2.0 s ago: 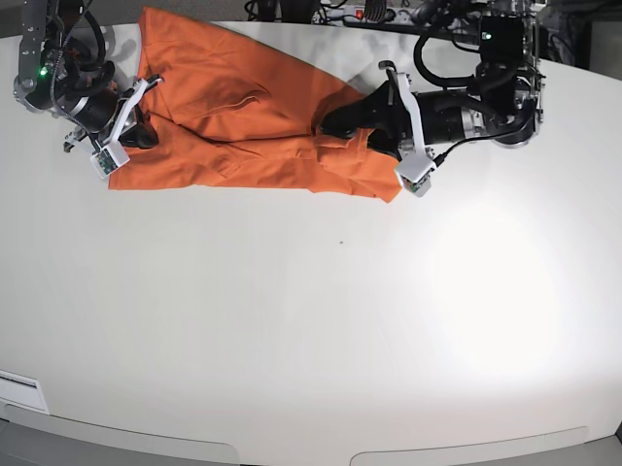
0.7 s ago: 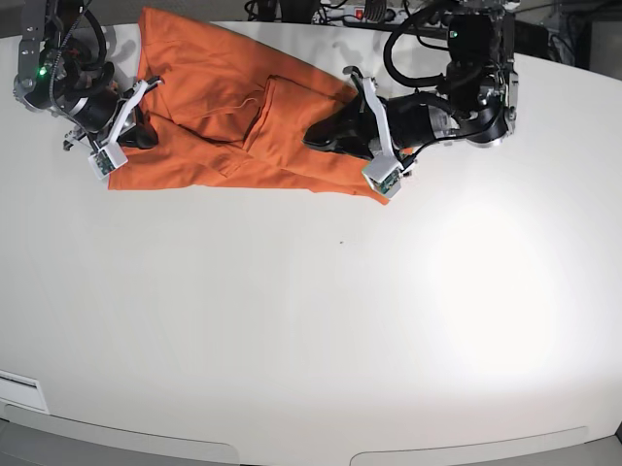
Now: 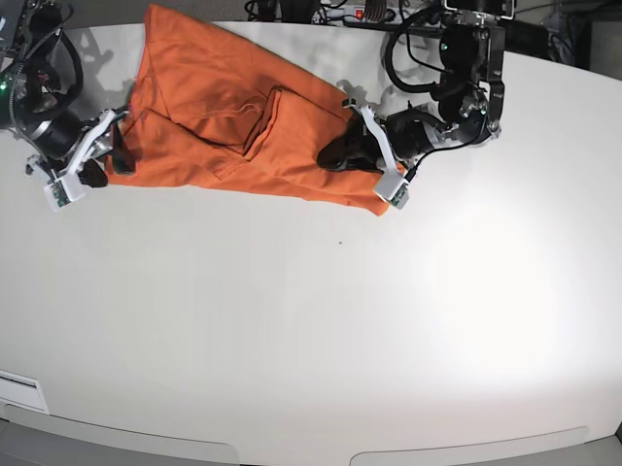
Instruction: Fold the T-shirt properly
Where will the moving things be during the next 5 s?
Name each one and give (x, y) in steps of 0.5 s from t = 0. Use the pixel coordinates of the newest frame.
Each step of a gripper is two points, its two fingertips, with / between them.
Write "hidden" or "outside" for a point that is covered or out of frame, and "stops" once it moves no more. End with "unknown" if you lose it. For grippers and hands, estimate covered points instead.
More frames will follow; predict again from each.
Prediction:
orange T-shirt: (239, 124) (239, 124) (239, 124) (239, 124) (236, 124) (210, 123) (171, 127) (180, 134) (222, 141) (270, 141) (286, 144)
robot's left gripper: (329, 159)/(329, 159) (331, 163)/(331, 162) (330, 158)/(329, 158) (327, 156)/(327, 155) (318, 151)/(317, 151) (321, 161)/(314, 147) (400, 187)/(390, 174) (403, 176)/(393, 165) stops
robot's right gripper: (136, 173)/(110, 185) (126, 101)/(109, 103) (204, 83)/(190, 89) (177, 120)/(163, 124) (184, 123)/(182, 123) (162, 123)/(160, 123) (97, 151)/(94, 152) (136, 162)/(134, 165) (234, 151)/(231, 154) (321, 143)/(316, 149) (366, 96)/(350, 136)

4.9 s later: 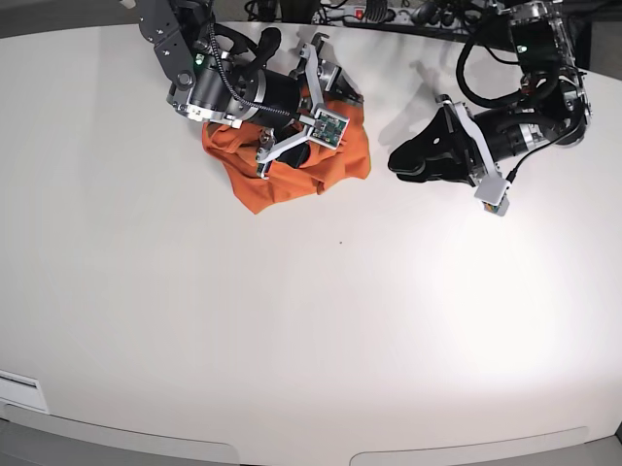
orange T-shirt: (286, 145) (286, 143) (286, 141) (286, 137) (285, 136) (288, 141) (298, 155) (304, 161) stops
robot's left gripper: (402, 177)/(394, 168) (404, 176)/(404, 176) (404, 176)/(404, 176) (398, 170)/(398, 169) (340, 126)/(340, 126) (337, 92)/(337, 91) (345, 194)/(345, 193) (358, 227)/(358, 227) (435, 262)/(434, 261) (445, 211)/(445, 211) (441, 212)/(440, 211)
robot's right gripper: (366, 101)/(348, 141) (382, 100)/(365, 146) (382, 106)/(365, 152) (349, 178)/(340, 191) (308, 206)/(307, 207) (274, 200)/(273, 202) (267, 144)/(266, 146) (246, 159)/(245, 160) (267, 188)/(253, 204) (294, 179)/(270, 214) (321, 165)/(300, 202)

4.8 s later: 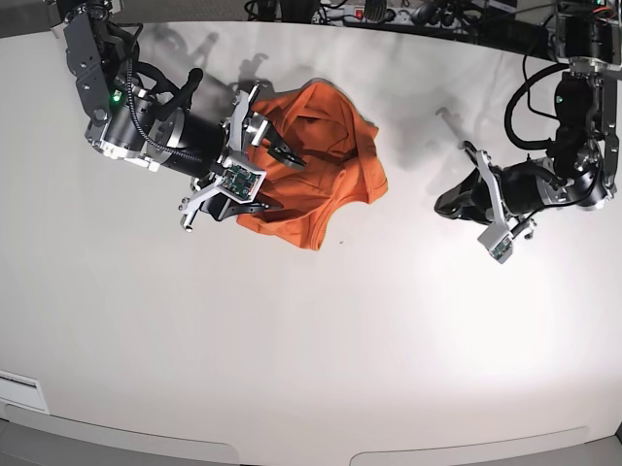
orange T-shirt: (306, 161) (307, 161) (306, 161) (299, 168) (294, 175) (293, 178) (291, 178) (289, 178) (292, 182) (298, 195) (297, 196)
robot's left gripper: (441, 212)/(440, 211) (441, 212)/(440, 211) (441, 212)/(440, 211) (440, 211)/(440, 210) (439, 212)/(439, 212) (444, 221)/(434, 210) (435, 236)/(407, 204) (391, 223)/(370, 194) (383, 253)/(383, 252) (375, 289)/(374, 288) (383, 287)/(373, 273)
robot's right gripper: (308, 163)/(287, 200) (322, 183)/(305, 211) (315, 199)/(314, 201) (249, 245)/(247, 246) (203, 218)/(201, 219) (203, 218)/(161, 236) (203, 218)/(161, 236) (205, 218)/(163, 236) (205, 218)/(163, 236) (223, 210)/(183, 232) (242, 202)/(205, 227)

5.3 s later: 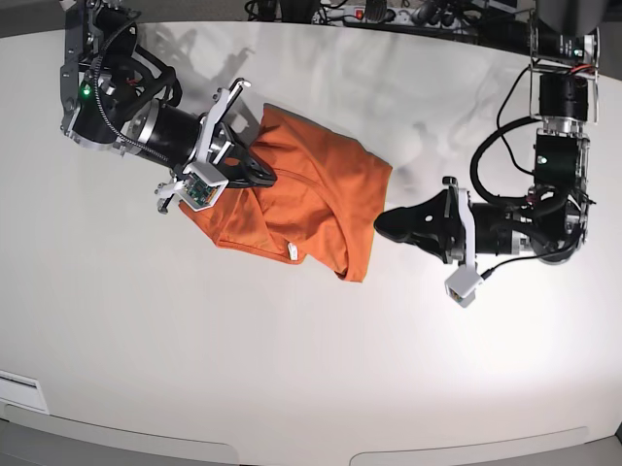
orange T-shirt: (296, 196) (296, 196) (296, 195) (295, 194) (294, 194) (272, 189) stops
robot's left gripper: (381, 233)/(381, 232) (374, 209)/(374, 208) (377, 186)/(376, 186) (388, 181)/(388, 180) (393, 192)/(392, 192) (329, 150)/(329, 149) (367, 178)/(366, 177) (419, 196)/(418, 195) (406, 117)/(406, 117) (442, 63)/(441, 62) outside
robot's right gripper: (277, 178)/(275, 180) (318, 134)/(317, 136) (281, 135)/(280, 136) (275, 144)/(274, 145) (248, 162)/(246, 163) (232, 154)/(230, 155) (236, 153)/(234, 154) (241, 158)/(240, 159) (240, 112)/(238, 113) (161, 30)/(159, 30) outside

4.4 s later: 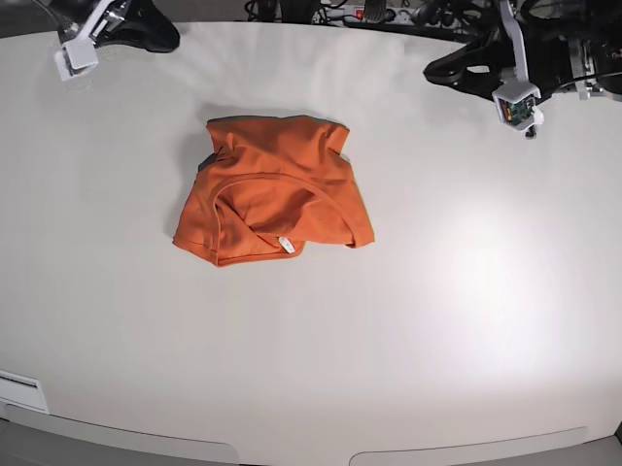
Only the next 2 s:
robot's left gripper: (429, 78)/(429, 77) outside outside (399, 28)/(399, 28) (370, 25)/(370, 25)
robot's right gripper: (183, 47)/(182, 48) outside outside (211, 12)/(210, 12) (215, 12)/(214, 13)

